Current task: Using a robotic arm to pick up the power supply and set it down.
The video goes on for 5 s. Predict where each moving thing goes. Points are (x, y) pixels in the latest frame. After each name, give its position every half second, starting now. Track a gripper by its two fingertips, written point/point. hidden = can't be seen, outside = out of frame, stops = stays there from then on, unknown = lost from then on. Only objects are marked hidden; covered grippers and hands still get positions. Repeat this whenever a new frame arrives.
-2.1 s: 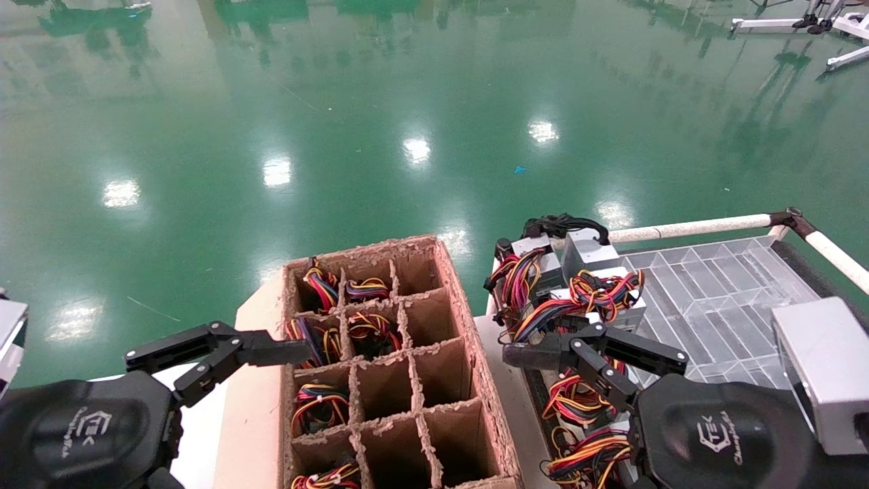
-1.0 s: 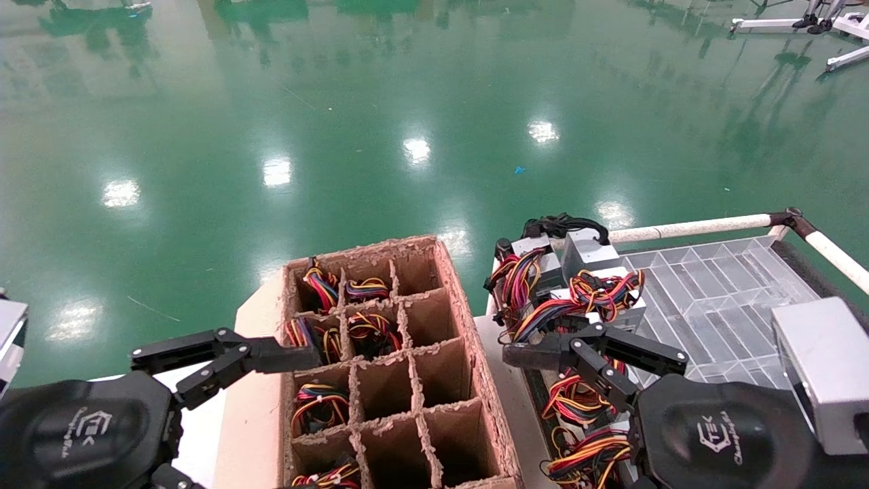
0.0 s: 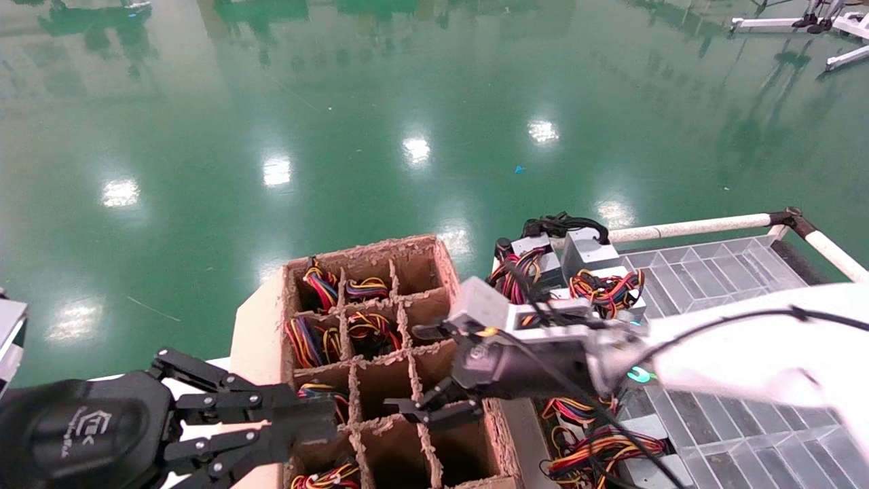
silver power supply with looped cables: (376, 352) (376, 352) (376, 352) (376, 352) (376, 352) (376, 352) (370, 329) (365, 276) (550, 194) (732, 240) (708, 336)
robot's left gripper: (334, 429)/(334, 398) (335, 417)/(335, 409) (335, 417)/(335, 409) (335, 423)/(334, 403) (329, 452)/(329, 380) (314, 488)/(316, 357) outside/(309, 350) stops
robot's right gripper: (401, 398)/(420, 341) (376, 366)/(395, 315) (367, 346)/(388, 298) (359, 351)/(378, 312) (362, 347)/(371, 328) (364, 335)/(367, 329) (357, 298)/(359, 294) (376, 211)/(378, 206) (558, 119)/(561, 114) (749, 179)/(753, 174) (709, 268)/(712, 264)

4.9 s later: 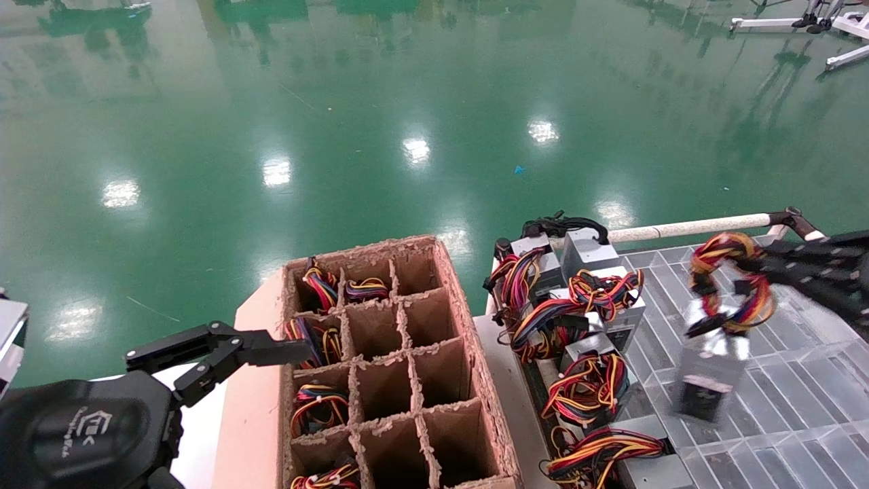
silver power supply with looped cables: (720, 334) (663, 345) (646, 343) (638, 338) (649, 349) (684, 363) (695, 378) (676, 372) (667, 375) stops
silver power supply with bundled cables: (591, 387) (586, 386) (580, 387) (574, 388) (573, 388) (573, 388) (586, 389) stops
robot's right gripper: (726, 259)/(729, 254) (661, 293)/(663, 289) (659, 290)/(662, 286) (647, 287)/(650, 284) (682, 315)/(685, 312) (740, 338)/(744, 336) (753, 340)/(757, 339) (687, 326)/(690, 324) (662, 333)/(665, 330) (661, 323)/(670, 315) (661, 299)/(683, 278)

